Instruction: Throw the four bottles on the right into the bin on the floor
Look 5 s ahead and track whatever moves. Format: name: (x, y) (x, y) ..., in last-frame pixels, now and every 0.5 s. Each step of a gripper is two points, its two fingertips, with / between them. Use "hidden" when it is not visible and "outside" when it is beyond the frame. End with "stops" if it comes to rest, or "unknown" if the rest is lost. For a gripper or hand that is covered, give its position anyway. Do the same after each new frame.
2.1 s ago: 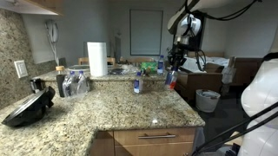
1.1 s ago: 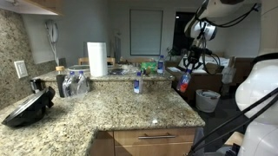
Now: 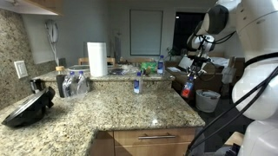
clear water bottle with blue cap: (188, 88) (189, 95) (190, 99) (189, 99) (188, 101) (187, 103) hidden hidden hidden hidden hidden
gripper: (193, 81)/(189, 80) (193, 89)/(189, 88) (192, 94)/(188, 93) (192, 93)/(188, 92) (188, 96)/(184, 96) (188, 99)/(184, 98) (189, 98)/(184, 96) (192, 91)/(183, 88) (199, 78)/(188, 77) (193, 76)/(182, 77) (191, 77)/(180, 77)

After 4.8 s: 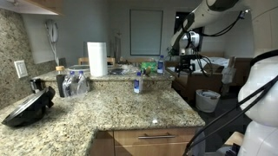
clear water bottle with blue cap: (138, 84) (138, 84) (138, 84) (138, 84) (138, 84) (138, 84) (138, 84) (138, 84) (138, 84) (141, 83) (152, 82)
gripper: (190, 77)/(179, 77) (185, 76)/(175, 76) (163, 65)/(153, 67) (151, 63)/(143, 66) (150, 65)/(142, 68) (144, 68)/(136, 71) (145, 69)/(137, 71) (144, 74)/(136, 76) (141, 74)/(137, 75) (142, 74)/(139, 75) (156, 68)/(153, 69)

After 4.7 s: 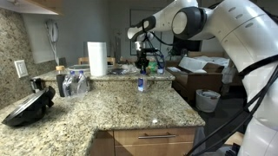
clear water bottle with blue cap: (142, 82) (160, 82) (177, 83) (185, 86) (188, 90) (190, 94) (190, 96) (191, 99) (190, 100) (186, 101) (184, 104)
gripper: (145, 73)/(142, 74) (168, 68)/(165, 69) (186, 74)/(182, 74) (184, 71)/(181, 72) (192, 78)/(188, 78) (194, 85)/(190, 84) (188, 82)/(184, 82) (189, 91)/(185, 91) (195, 92)/(191, 92) (188, 93)/(184, 93) (187, 97)/(183, 97)

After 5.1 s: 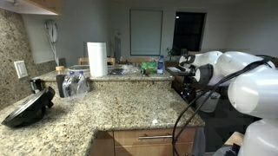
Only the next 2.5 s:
gripper: (187, 98)/(183, 97) (188, 96)/(181, 95) (192, 87)/(182, 85) (195, 74)/(184, 72) (187, 73)/(176, 71) (178, 76)/(168, 74)

